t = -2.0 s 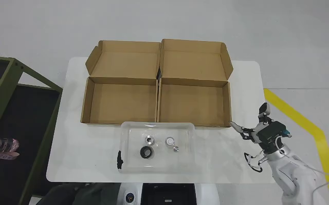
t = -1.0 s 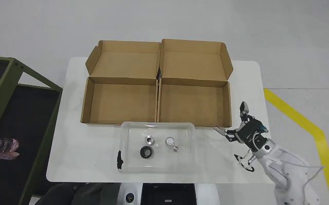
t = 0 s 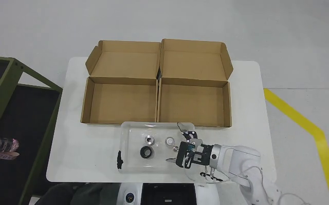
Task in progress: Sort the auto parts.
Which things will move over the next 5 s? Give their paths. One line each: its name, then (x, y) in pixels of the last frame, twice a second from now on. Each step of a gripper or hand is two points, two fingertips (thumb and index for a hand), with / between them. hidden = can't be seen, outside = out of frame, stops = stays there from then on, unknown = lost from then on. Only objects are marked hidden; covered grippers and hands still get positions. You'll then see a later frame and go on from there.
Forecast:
small white bottle: (170, 141) (170, 141) (170, 141) (169, 141) (167, 137) (170, 124) (173, 111) (175, 96) (173, 93) stops
robot's right gripper: (167, 162)/(177, 125) (163, 166)/(170, 130) (164, 157)/(171, 129) (163, 146)/(165, 137) (161, 143)/(164, 133) (163, 131)/(166, 121) (168, 114)/(173, 105) (170, 99)/(174, 91) (167, 93)/(172, 86) (166, 93)/(171, 87) (162, 101)/(176, 80)

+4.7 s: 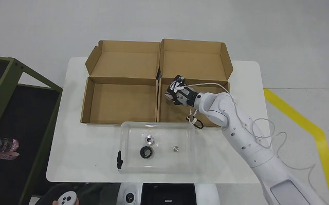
small vial with silver cap: (176, 149) (176, 149) (176, 149) (176, 149) (176, 149) (176, 149) (176, 149) (173, 146) (165, 138) (164, 131) (170, 120)
robot's right gripper: (166, 94)/(171, 87) (161, 103)/(179, 77) (162, 124)/(176, 89) (164, 151)/(173, 113) (170, 164)/(172, 128) (174, 165)/(174, 131) (174, 156)/(173, 141) (169, 150)/(169, 147) (161, 140)/(161, 137) (162, 130)/(163, 127) (172, 117)/(173, 114)

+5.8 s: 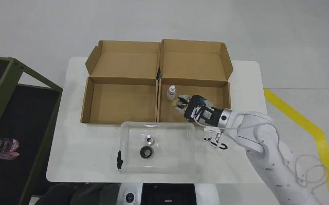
robot's right gripper: (176, 104)/(177, 101) (176, 104)/(177, 101) (180, 103)/(181, 101) (181, 101)/(182, 99) (179, 104)/(183, 95) (179, 103)/(185, 90) (163, 126)/(168, 109) (151, 148)/(153, 131) (153, 148)/(154, 132) (154, 146)/(155, 131) (150, 146)/(151, 132)

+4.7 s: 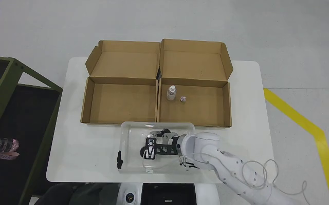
silver metal cylindrical part: (149, 140) (149, 140) (149, 140) (147, 139) (142, 136) (138, 131) (139, 123) (143, 112) (144, 103) (143, 98) hidden
robot's right gripper: (152, 146)/(154, 132) (149, 146)/(150, 132) (147, 146)/(148, 132) (146, 145)/(146, 136) (139, 142)/(141, 132) (134, 137)/(136, 126) (134, 128)/(137, 116) (136, 118)/(141, 107) (139, 106)/(144, 96) (137, 102)/(142, 93) (135, 100)/(139, 92)

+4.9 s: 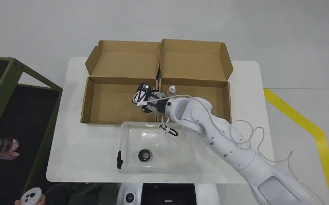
white handheld controller: (31, 198) (35, 193) (40, 189) (44, 186) (44, 186) (35, 192) hidden hidden hidden hidden hidden
human hand on the left: (44, 195)/(17, 201) (48, 191)/(23, 195) (52, 186)/(29, 190) (55, 183)/(33, 186) (56, 183)/(34, 186) (47, 188)/(23, 194) outside outside outside outside outside
robot's right gripper: (135, 101)/(139, 92) (137, 98)/(141, 90) (138, 95)/(141, 87) (138, 96)/(142, 89) (139, 98)/(144, 88) (134, 96)/(140, 84) (127, 107)/(132, 92) (131, 132)/(135, 113) (134, 158)/(136, 139) (138, 170)/(138, 143) (142, 166)/(142, 141)

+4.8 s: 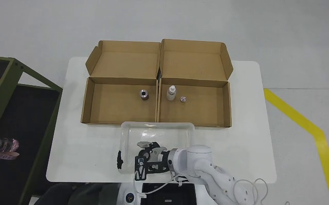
black ring bearing: (145, 155) (145, 155) (141, 153) (137, 147) (133, 138) (133, 126) (135, 113) (136, 105) (139, 103) (140, 105) (141, 106)
white handheld controller: hidden hidden hidden hidden hidden hidden (27, 204) (30, 202) (35, 200) (38, 200) (40, 199)
human hand on the left: outside outside outside outside outside outside outside (43, 199)/(18, 204) (48, 197)/(21, 204) (50, 197)/(25, 204) (51, 196)/(27, 203)
robot's right gripper: (140, 168)/(141, 142) (143, 164)/(143, 141) (139, 160)/(139, 145) (133, 155)/(134, 139) (129, 148)/(131, 130) (129, 135)/(132, 118) (130, 121)/(135, 105) (131, 113)/(136, 98) (135, 110)/(140, 96) (138, 112)/(142, 99) (139, 113)/(143, 100)

